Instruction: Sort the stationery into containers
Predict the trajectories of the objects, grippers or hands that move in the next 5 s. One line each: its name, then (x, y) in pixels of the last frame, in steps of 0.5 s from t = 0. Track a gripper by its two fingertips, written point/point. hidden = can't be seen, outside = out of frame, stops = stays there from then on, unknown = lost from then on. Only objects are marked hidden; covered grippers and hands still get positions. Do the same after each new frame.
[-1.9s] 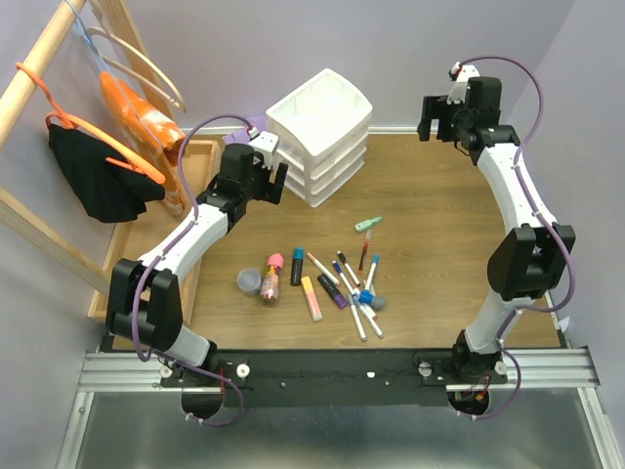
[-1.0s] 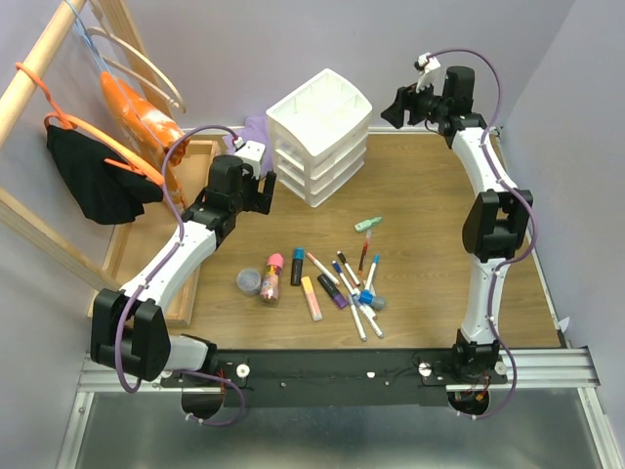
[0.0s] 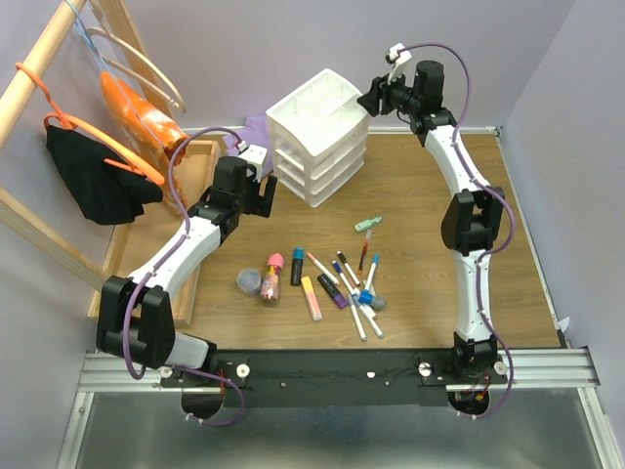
white drawer organizer: (319, 137) (325, 136) (331, 135) (347, 136) (366, 137) (373, 138) stops
pink-capped clear bottle: (271, 278) (271, 278) (271, 278) (271, 278) (271, 278) (271, 278) (271, 278) (271, 278) (275, 268) (310, 192) (344, 122)
robot's left gripper: (236, 190)/(267, 199) (238, 191)/(268, 199) (240, 193)/(270, 201) (243, 192)/(273, 198) (243, 200)/(272, 206) (238, 213)/(268, 221) (251, 236)/(271, 244) (266, 257)/(286, 267) (271, 269)/(283, 274) (301, 203)/(313, 211) (349, 93)/(361, 105)
robot's right gripper: (356, 101)/(368, 93) (357, 101)/(362, 98) (370, 104)/(370, 104) (406, 118)/(406, 118) (421, 127)/(421, 127) (422, 137)/(442, 137) (430, 150)/(452, 150) (430, 149)/(453, 150) (429, 152)/(451, 154) (429, 161)/(451, 162) (433, 154)/(456, 154)

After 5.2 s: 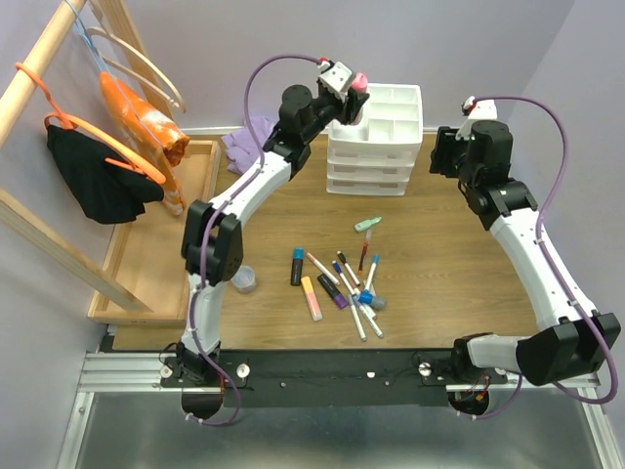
pink-capped clear bottle: (355, 99) (349, 79) hidden hidden (340, 92) stops
robot's left gripper: (353, 81)/(366, 91) (342, 60)/(357, 67) (336, 65)/(350, 73) (331, 76)/(348, 84) (321, 48)/(354, 62) (274, 186)/(291, 220) (250, 279)/(250, 311) (251, 263)/(254, 293) (248, 259)/(251, 288) (244, 260)/(248, 287) (246, 254)/(249, 273)
robot's right gripper: (435, 152)/(458, 153) (439, 152)/(462, 152) (434, 156)/(456, 156) (434, 155)/(456, 155) (436, 153)/(459, 153) (416, 180)/(437, 173) (402, 198)/(420, 187) stops

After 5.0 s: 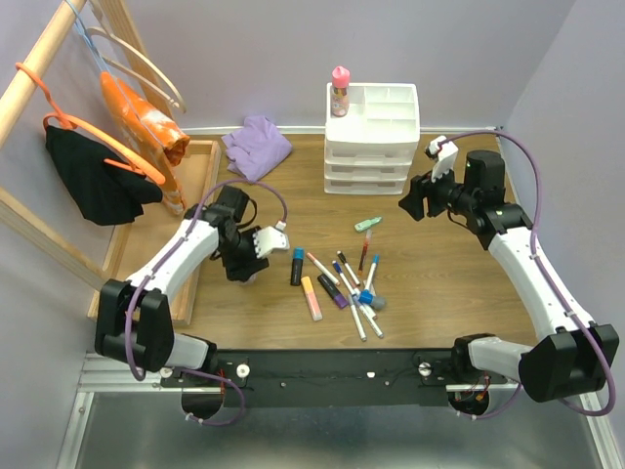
small round clear jar: (245, 272) hidden hidden hidden hidden hidden (348, 123) stops
robot's left gripper: (244, 259)/(247, 279) (308, 148)/(311, 173) (336, 119)/(340, 142) (342, 110)/(348, 132) (344, 104)/(351, 134) (344, 94)/(352, 126) (289, 134)/(312, 165) (271, 218)/(291, 243) (265, 214)/(288, 238) (261, 222)/(284, 246) (257, 228)/(281, 252)
robot's right gripper: (401, 202)/(418, 191) (401, 204)/(419, 193) (404, 203)/(422, 193) (404, 203)/(422, 193) (404, 204)/(423, 194) (403, 204)/(421, 195) (401, 207)/(420, 199) (391, 219)/(405, 213) (373, 268)/(374, 255) (358, 292)/(357, 279) (342, 271)/(343, 259)

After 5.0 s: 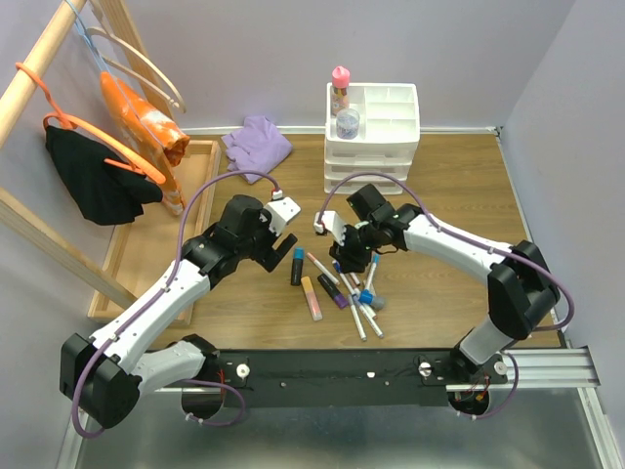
black highlighter with blue cap: (297, 267) (297, 267) (297, 267) (297, 267) (297, 267) (297, 267) (301, 259) (315, 223) (364, 116) (373, 106) (376, 97)
robot's left gripper: (257, 228)/(281, 252) (255, 225)/(280, 248) (256, 225)/(280, 248) (266, 238)/(285, 252) (282, 249)/(299, 257) (290, 257)/(306, 264) (296, 262)/(305, 266) (313, 221)/(321, 226) (364, 107)/(371, 114) (373, 66)/(381, 73) (376, 73)/(383, 79)
robot's right gripper: (342, 271)/(343, 259) (364, 298)/(362, 280) (362, 300)/(361, 282) (359, 294)/(358, 276) (361, 224)/(375, 210) (372, 208)/(388, 196) (380, 212)/(396, 202) (390, 207)/(407, 197) (408, 196)/(427, 190) (421, 198)/(439, 194) (421, 204)/(439, 201)

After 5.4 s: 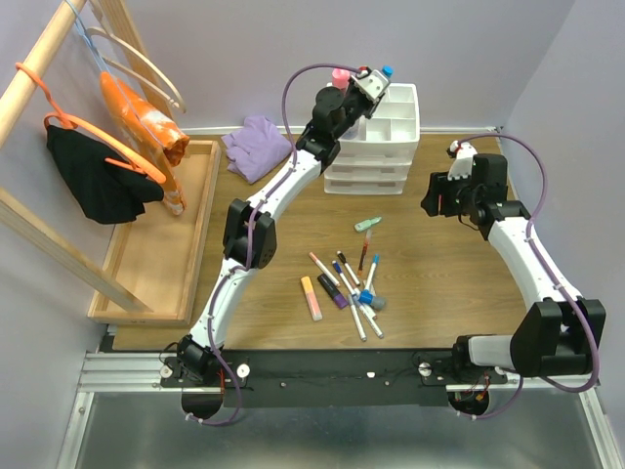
robot's left gripper: (376, 76)/(383, 82) (372, 74)/(384, 85) (370, 73)/(386, 87) (333, 48)/(358, 66) (302, 151)/(314, 172) (316, 264)/(310, 276) (342, 303)/(334, 312) (345, 301)/(337, 309) (341, 302)/(336, 308) (373, 242)/(367, 250) (405, 149)/(403, 159)
robot's right gripper: (423, 203)/(441, 200) (423, 206)/(441, 203) (423, 209)/(441, 207) (425, 144)/(440, 136) (391, 148)/(402, 138) (388, 185)/(399, 178) (407, 171)/(422, 165) (413, 184)/(428, 178) (414, 187)/(429, 181) (418, 187)/(433, 182) (434, 179)/(450, 176)

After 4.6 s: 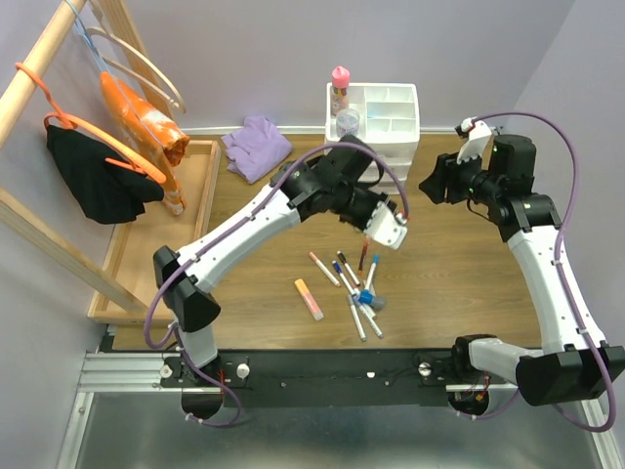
robot's left gripper: (383, 212)/(378, 221) (407, 136)/(405, 145) (415, 107)/(414, 116) (396, 99)/(396, 107) (399, 97)/(399, 105) (400, 98)/(400, 113) (402, 100)/(403, 116) (390, 60)/(397, 82) (328, 218)/(320, 241) (301, 280)/(297, 294) (262, 187)/(287, 209)
robot's right gripper: (422, 184)/(437, 180) (439, 178)/(455, 176) (450, 187)/(467, 187) (459, 196)/(475, 199) (460, 196)/(475, 200) (460, 197)/(475, 200) (460, 198)/(475, 202) (457, 203)/(471, 206) (446, 211)/(459, 213) (432, 214)/(443, 213) (351, 254)/(364, 248)

